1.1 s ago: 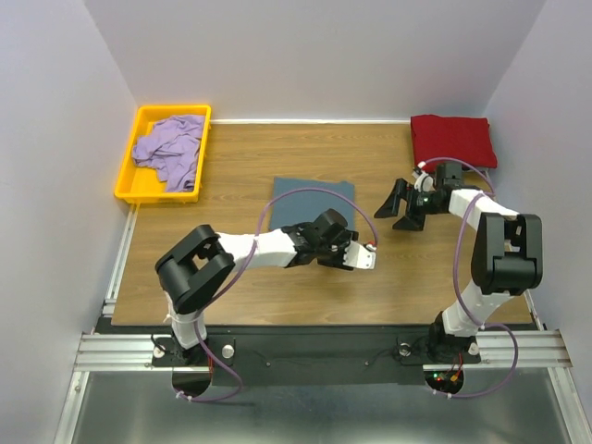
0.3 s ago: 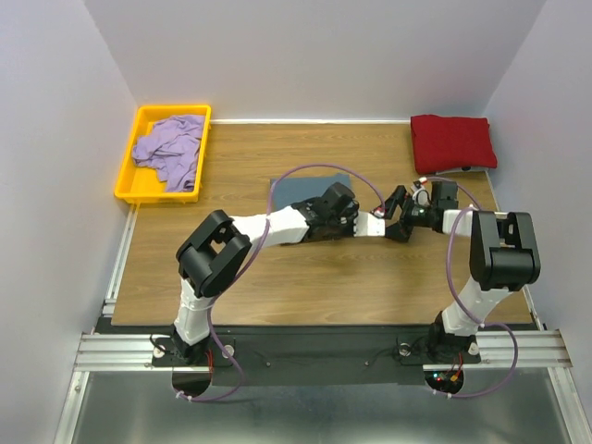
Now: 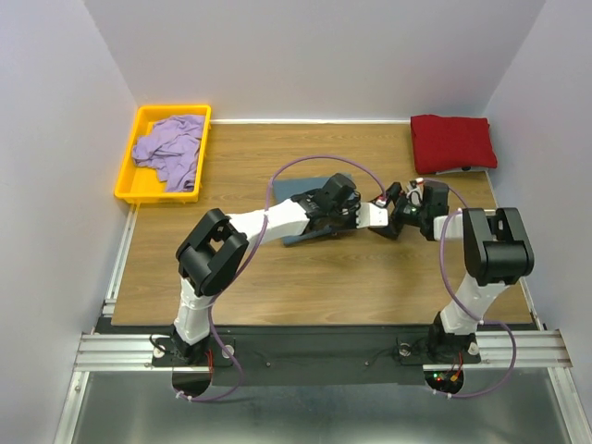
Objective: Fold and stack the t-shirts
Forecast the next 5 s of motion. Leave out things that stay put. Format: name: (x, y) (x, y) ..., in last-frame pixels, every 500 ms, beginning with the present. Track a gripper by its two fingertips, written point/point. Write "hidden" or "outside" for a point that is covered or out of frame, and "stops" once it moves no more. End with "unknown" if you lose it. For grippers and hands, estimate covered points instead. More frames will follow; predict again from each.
folded blue-gray t-shirt: (317, 207) (319, 208) (321, 207) (335, 195) (368, 163) (409, 134) (421, 120) (430, 117) (441, 122) (447, 128) (449, 131)
left gripper: (352, 229)/(357, 213) (355, 226)/(359, 211) (358, 223)/(360, 208) (331, 208)/(345, 188) (302, 220)/(324, 193) (293, 233)/(315, 204) (291, 236)/(314, 205) (291, 236)/(314, 206) (292, 236)/(315, 206) (292, 236)/(315, 205) (290, 233)/(312, 201)
right gripper: (370, 203)/(373, 229) (365, 195)/(369, 222) (364, 193)/(368, 213) (366, 183)/(370, 193) (388, 147)/(391, 154) (416, 119)/(418, 127) (425, 107)/(427, 114) (441, 105)/(444, 113) (461, 113)/(464, 120) (473, 122)/(477, 129) (473, 130)/(480, 135)

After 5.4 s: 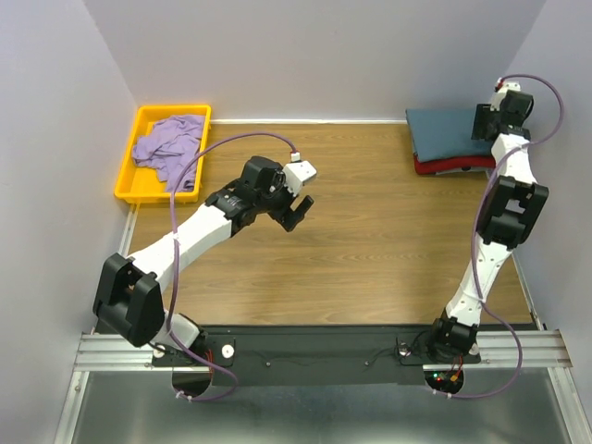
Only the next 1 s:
left gripper: (289, 230)/(311, 198) (278, 220)/(293, 185) (247, 213)/(256, 175)
right gripper: (473, 136)/(483, 140) (474, 129)/(493, 138) (437, 174)/(461, 180)

